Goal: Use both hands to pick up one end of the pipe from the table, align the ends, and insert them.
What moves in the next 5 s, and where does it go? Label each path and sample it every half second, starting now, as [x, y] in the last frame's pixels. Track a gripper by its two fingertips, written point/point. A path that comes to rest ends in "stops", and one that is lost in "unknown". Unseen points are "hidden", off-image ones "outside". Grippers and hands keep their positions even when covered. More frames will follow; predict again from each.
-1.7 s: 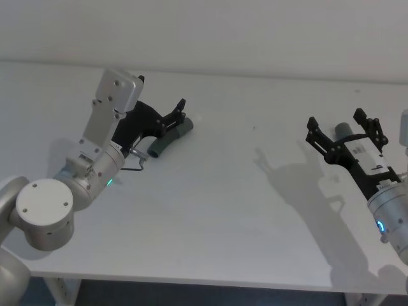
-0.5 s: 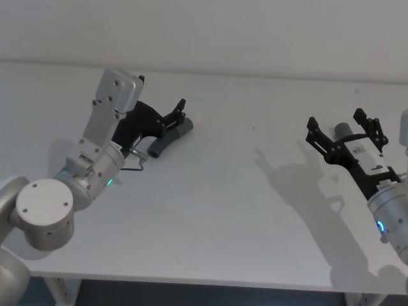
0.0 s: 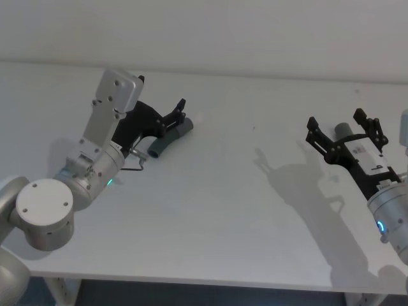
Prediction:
robot's left gripper: [144, 79]/[183, 102] [145, 84]/[183, 108] [148, 90]/[184, 116] [148, 93]/[180, 119] [145, 99]/[176, 124] [142, 100]/[171, 125] [149, 100]/[177, 126] [155, 106]/[181, 131] [158, 111]/[184, 135] [162, 113]/[187, 137] [167, 117]/[186, 135]

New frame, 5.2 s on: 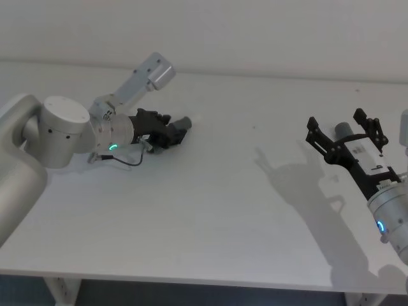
robot's right gripper: [312, 119]/[356, 110] [312, 119]/[356, 110] [311, 118]/[356, 109] [312, 96]/[355, 81] [315, 89]/[355, 74] [323, 103]/[360, 92] [330, 121]/[365, 109] [332, 122]/[365, 111] [334, 129]/[367, 118] [334, 139]/[367, 126] [330, 151]/[361, 136]

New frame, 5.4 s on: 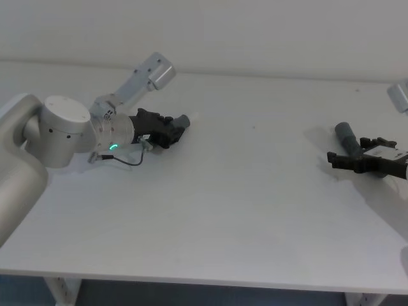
gray corrugated pipe with white connector: [171, 131] [171, 131] [171, 131] [171, 131] [171, 131] [177, 124] [186, 115] [195, 106] [203, 101] [215, 101] [229, 106]
gray corrugated pipe with wide socket: [360, 152] [355, 152] [346, 149] [346, 149] [346, 149] [347, 137] [349, 121] [355, 115] [361, 120] [361, 137] [357, 144]
robot's left gripper: [172, 122]/[181, 131] [172, 122]/[181, 131] [172, 122]/[181, 131] [172, 122]/[181, 131] [172, 122]/[181, 131] [177, 117]/[185, 126] [187, 108]/[196, 117] [198, 95]/[206, 106] [205, 93]/[211, 105] [218, 94]/[222, 108] [232, 97]/[234, 112]
robot's right gripper: [329, 155]/[359, 140] [330, 154]/[355, 142] [338, 151]/[348, 146] [339, 151]/[347, 146] [339, 151]/[347, 146] [335, 144]/[344, 139] [341, 123]/[349, 117] [350, 115]/[357, 107] [358, 128]/[363, 118] [362, 146]/[363, 134] [360, 157]/[359, 143]

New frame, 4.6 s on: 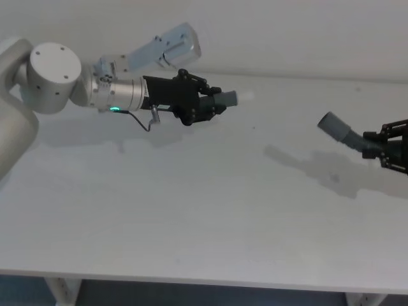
gray corrugated pipe with white connector: [218, 101] [231, 107] [240, 114] [245, 119] [250, 121] [255, 122] [259, 123] [262, 123] [264, 124] [266, 125] [269, 126]
gray corrugated pipe with wide socket: [361, 140] [356, 145] [355, 149] [353, 152] [351, 155] [349, 156] [348, 155] [346, 153] [345, 150] [344, 148] [344, 147]
robot's left gripper: [221, 94]/[225, 108] [235, 100]/[236, 115] [244, 109]/[243, 125] [249, 112]/[248, 128] [254, 114]/[252, 130] [259, 115]/[257, 131] [262, 116]/[260, 132] [266, 116]/[264, 132] [268, 116]/[266, 132] [270, 118]/[267, 133] [272, 120]/[270, 136]
robot's right gripper: [362, 150]/[362, 138] [359, 157]/[358, 143] [355, 160]/[355, 146] [355, 165]/[354, 151] [354, 168]/[353, 154] [352, 168]/[351, 155] [351, 168]/[350, 154] [349, 165]/[348, 152] [348, 162]/[347, 148] [347, 159]/[346, 145] [347, 158]/[346, 144]

